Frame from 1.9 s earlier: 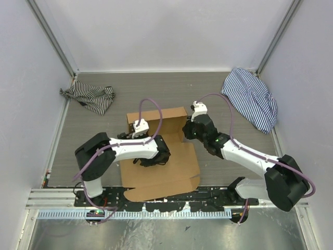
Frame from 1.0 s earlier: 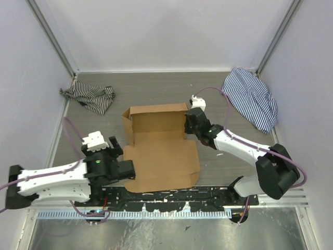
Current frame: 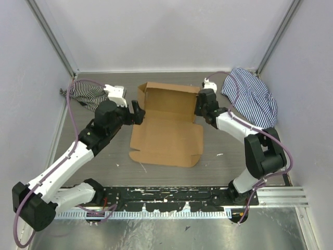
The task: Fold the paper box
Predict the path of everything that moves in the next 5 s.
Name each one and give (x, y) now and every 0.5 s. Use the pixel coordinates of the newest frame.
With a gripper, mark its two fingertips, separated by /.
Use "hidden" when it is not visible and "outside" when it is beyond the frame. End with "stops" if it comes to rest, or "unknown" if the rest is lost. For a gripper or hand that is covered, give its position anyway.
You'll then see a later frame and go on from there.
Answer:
brown cardboard box: (168, 125) (175, 122) (173, 122) (171, 122) (168, 120) (166, 118) (164, 121) (164, 124) stops
robot's left gripper: (128, 109)/(144, 111) (130, 106)/(143, 107) (138, 102)/(148, 102) (146, 102)/(155, 103) (142, 99)/(151, 99) (146, 97)/(146, 97) (139, 100)/(151, 101) (139, 99)/(145, 99) (142, 101)/(142, 101) (135, 103)/(142, 103) (129, 106)/(141, 104)
robot's right gripper: (197, 109)/(198, 109) (202, 103)/(203, 103) (199, 103)/(200, 103) (197, 104)/(198, 104) (196, 105)/(197, 105) (195, 105)/(196, 105) (193, 106)/(194, 106) (192, 106)/(193, 106) (192, 107)/(193, 107) (189, 107)/(190, 107) (189, 106)/(190, 106)

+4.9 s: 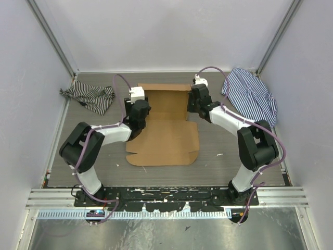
brown cardboard box: (163, 126) (162, 126) (163, 126) (163, 127) (163, 126) (162, 124) (163, 120) (164, 114) stops
robot's left gripper: (131, 104)/(142, 103) (129, 110)/(141, 109) (119, 117)/(132, 114) (110, 126)/(121, 122) (115, 122)/(124, 118) (123, 115)/(132, 112) (134, 101)/(141, 99) (135, 93)/(143, 91) (119, 74)/(126, 70) (128, 90)/(134, 86) (131, 91)/(137, 87)
robot's right gripper: (189, 106)/(190, 106) (188, 110)/(191, 110) (189, 113)/(199, 113) (174, 97)/(182, 92) (166, 101)/(171, 95) (166, 97)/(171, 91) (166, 93)/(168, 90) (173, 87)/(176, 85) (192, 79)/(205, 83) (186, 91)/(196, 94) (187, 96)/(194, 98)

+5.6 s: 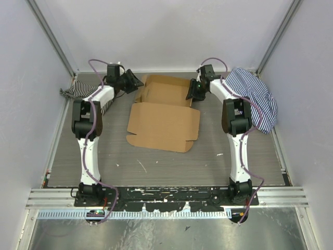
brown cardboard box: (164, 114) (165, 114) (165, 114) (166, 115) (166, 115) (165, 115) (166, 115) (166, 116) (168, 117) (170, 118) (168, 120)
robot's left gripper: (137, 88)/(142, 84) (138, 90)/(143, 86) (132, 87)/(137, 82) (138, 91)/(141, 87) (134, 91)/(135, 86) (137, 90)/(137, 85) (142, 90)/(142, 85) (143, 91)/(145, 87) (143, 94)/(147, 90) (145, 95)/(149, 93) (143, 97)/(144, 96)

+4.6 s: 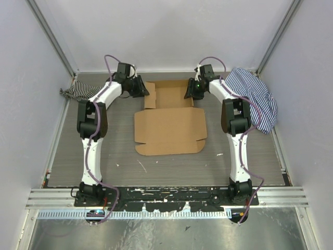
brown cardboard box: (170, 119) (167, 120) (163, 124) (160, 127) (159, 129) stops
robot's left gripper: (145, 95)/(149, 94) (142, 96)/(143, 96) (142, 97)/(142, 97) (138, 99)/(138, 99) (138, 101)/(139, 102) (137, 106)/(142, 108) (139, 107)/(139, 107) (133, 107)/(143, 110) (120, 96)/(134, 97) (110, 111)/(124, 111) (104, 125)/(119, 125)
robot's right gripper: (184, 98)/(190, 100) (183, 99)/(189, 101) (182, 101)/(188, 102) (181, 102)/(187, 103) (181, 102)/(187, 103) (180, 102)/(187, 103) (180, 102)/(187, 103) (179, 102)/(188, 103) (189, 93)/(200, 95) (176, 71)/(177, 70) (164, 94)/(166, 94)

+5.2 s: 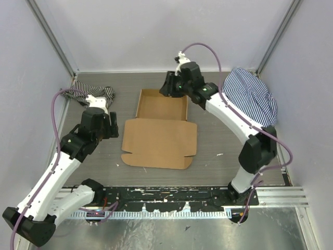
brown cardboard box: (160, 131) (160, 131) (161, 129) (164, 122) (166, 115) (168, 111) (168, 110) (168, 110) (168, 110) (166, 110) (158, 110)
robot's left gripper: (102, 127)/(117, 127) (91, 128)/(106, 126) (92, 128)/(107, 126) stops
robot's right gripper: (160, 92)/(167, 92) (132, 110)/(148, 107) (133, 107)/(145, 105) (134, 108)/(141, 105) (141, 117)/(144, 113) (151, 142)/(150, 136) (141, 109)/(141, 109) (164, 111)/(171, 114) (147, 120)/(161, 129) (155, 128)/(165, 136) (163, 135)/(164, 136)

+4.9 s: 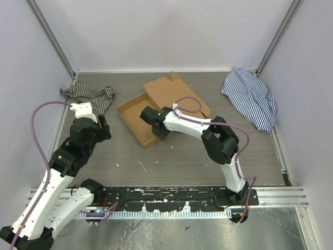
brown cardboard box: (163, 109) (158, 115) (163, 121) (164, 122) (164, 122) (163, 122) (162, 122) (161, 124) (160, 124) (159, 123) (158, 121)
robot's left gripper: (94, 128)/(108, 126) (96, 128)/(110, 126) (104, 130)/(118, 128) (113, 126)/(128, 122) (115, 115)/(125, 105) (126, 112)/(134, 104) (130, 113)/(139, 106) (130, 112)/(136, 107) (134, 108)/(141, 105) (135, 110)/(142, 108) (136, 112)/(144, 110)
robot's right gripper: (160, 135)/(162, 137) (180, 133)/(181, 133) (188, 138)/(192, 137) (182, 128)/(199, 123) (194, 109)/(209, 114) (191, 109)/(204, 115) (191, 111)/(198, 115) (194, 112)/(195, 112) (188, 108)/(189, 108) (180, 109)/(181, 109) (173, 113)/(177, 113)

